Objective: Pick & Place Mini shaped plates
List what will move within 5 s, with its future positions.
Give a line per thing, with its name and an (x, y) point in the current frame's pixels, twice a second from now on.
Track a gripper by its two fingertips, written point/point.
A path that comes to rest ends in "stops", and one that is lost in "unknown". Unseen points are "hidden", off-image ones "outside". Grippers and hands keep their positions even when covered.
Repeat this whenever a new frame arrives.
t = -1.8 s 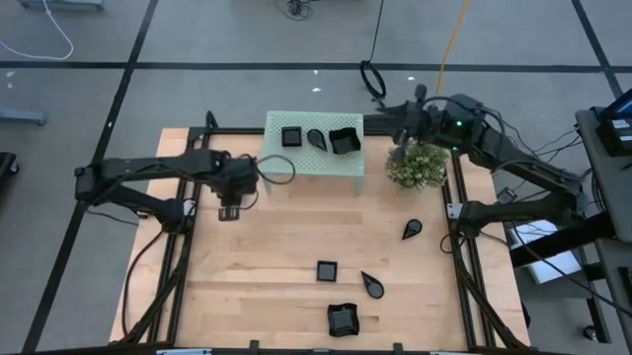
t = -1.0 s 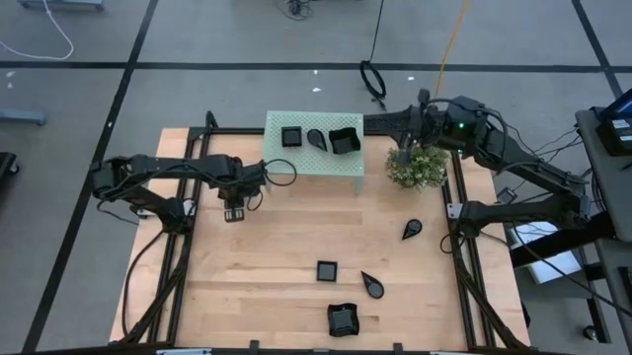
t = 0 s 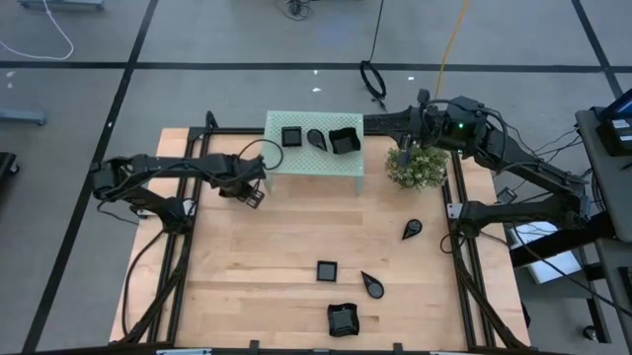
black wavy square plate: (232, 182) (235, 185) (241, 194) (247, 205) (258, 211) (272, 215) (285, 219) (287, 221) (287, 222) (287, 222) (301, 220)
robot's left gripper: (238, 191)/(244, 194) (239, 195)/(244, 198) (255, 224)/(258, 227) (267, 221)/(269, 226) (263, 221)/(266, 226) (269, 226)/(271, 229) (293, 230)/(293, 230) (302, 217)/(302, 219) (270, 213)/(275, 219) (248, 219)/(257, 223) (276, 224)/(283, 227)

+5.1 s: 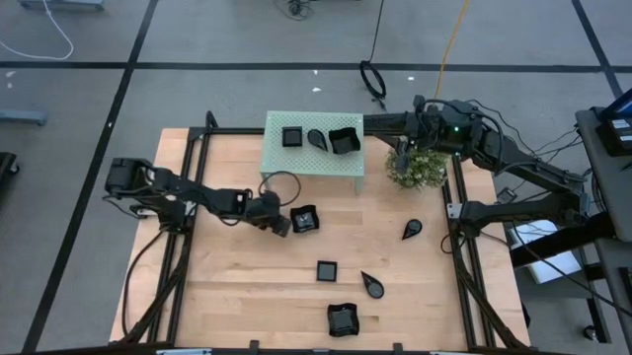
black wavy square plate: (304, 219) (310, 219) (313, 219) (313, 219) (313, 219) (317, 217) (323, 187) (342, 145) (350, 130) (346, 134) (344, 138)
robot's left gripper: (281, 224)/(288, 227) (289, 231)/(294, 234) (283, 238)/(283, 242) (274, 227)/(271, 231) stops
robot's right gripper: (375, 134)/(377, 125) (354, 164)/(355, 156) (331, 217)/(329, 209) (320, 236)/(318, 229) (318, 233)/(316, 226) (318, 229)/(317, 228) (319, 201)/(319, 201) (340, 159)/(340, 159) (349, 145)/(349, 145) (345, 148)/(345, 148) (344, 150)/(344, 146)

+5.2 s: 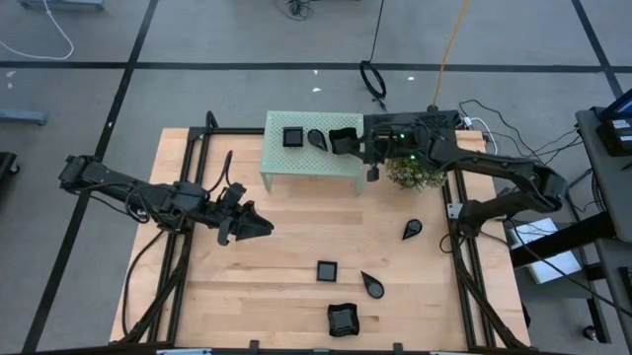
black wavy square plate: (343, 319) (343, 319) (343, 319) (343, 319) (343, 319) (343, 319) (343, 319) (343, 319) (345, 319) (348, 317) (345, 288)
robot's right gripper: (344, 151)/(345, 145) (365, 187)/(365, 182) (379, 240)/(378, 235) (368, 273)/(368, 266) (346, 268)/(346, 260) (337, 267)/(336, 259) (356, 305)/(354, 299) (353, 306)/(350, 298) (348, 309)/(345, 301) (347, 305)/(346, 303) (345, 290)/(345, 290)

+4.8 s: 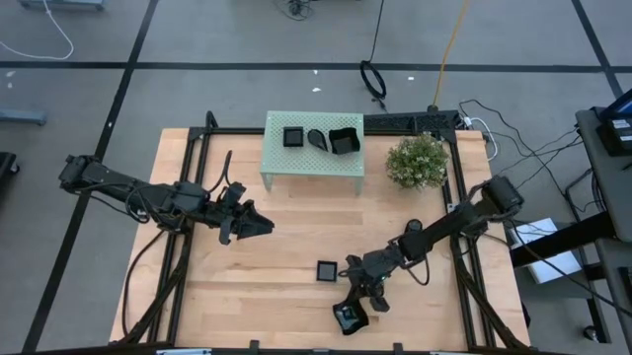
black wavy square plate: (351, 317) (334, 230) (343, 139) (341, 131) (343, 133) (342, 136) stops
robot's left gripper: (275, 226)/(272, 231) (275, 226)/(272, 231) (276, 219)/(274, 224) (277, 206)/(276, 210) (277, 206)/(276, 210) (277, 206)/(276, 210) (277, 201)/(276, 205) (282, 206)/(283, 214) (309, 235)/(311, 243) (327, 256)/(327, 267) (327, 257)/(327, 267)
robot's right gripper: (347, 303)/(347, 302) (338, 221)/(338, 221) (353, 137)/(353, 137) (354, 133)/(354, 133) (356, 135)/(356, 135) (355, 135)/(357, 135) (351, 132)/(355, 130) (356, 138)/(360, 132) (360, 164)/(363, 157) (385, 191)/(386, 184) (395, 193)/(395, 186)

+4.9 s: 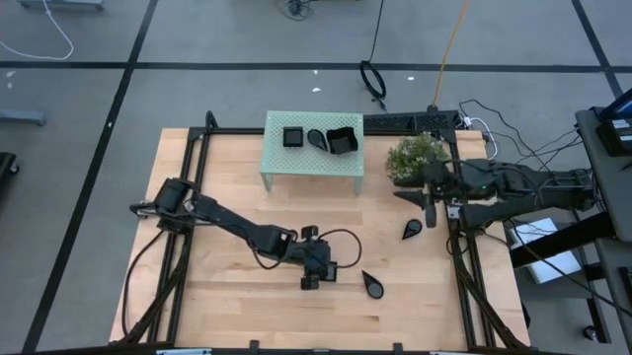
small black square plate: (327, 271) (329, 269) (342, 237) (325, 174) (302, 129) (298, 129) (297, 130) (297, 134) stops
robot's left gripper: (328, 256)/(328, 267) (325, 261)/(326, 265) (341, 254)/(341, 254) (312, 154)/(312, 154) (293, 126)/(293, 126) (289, 130)/(289, 130) (288, 132)/(289, 132) (287, 132)/(288, 132) (286, 132)/(290, 132) (290, 126)/(297, 127) (328, 158)/(330, 162)
robot's right gripper: (395, 192)/(395, 185) (395, 194)/(396, 187) (396, 196)/(397, 189) (396, 195)/(396, 188) (395, 193)/(395, 186) (395, 188)/(396, 181) (395, 188)/(396, 181) (395, 188)/(396, 181) (395, 188)/(396, 181) (395, 188)/(396, 181) (405, 210)/(407, 204)

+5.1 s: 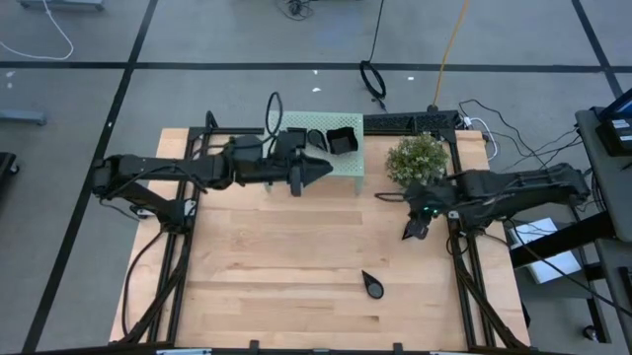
black teardrop plate: (412, 229) (412, 229) (411, 229) (402, 230) (393, 232) (364, 205) (335, 168) (314, 138) (315, 132) stops
robot's left gripper: (330, 162)/(332, 166) (332, 177)/(333, 183) (305, 184)/(299, 192) (283, 177)/(275, 185) (286, 172)/(279, 180) (286, 172)/(279, 180) (286, 172)/(279, 180) (283, 178)/(275, 186) (284, 166)/(277, 174) (285, 159)/(278, 167) (285, 160)/(278, 168)
robot's right gripper: (408, 215)/(411, 210) (406, 218)/(412, 215) (403, 226)/(409, 227) (401, 227)/(405, 227) (387, 237)/(387, 237) (362, 214)/(362, 214) (330, 170)/(330, 170) (312, 143)/(312, 143) (315, 136)/(315, 136) stops

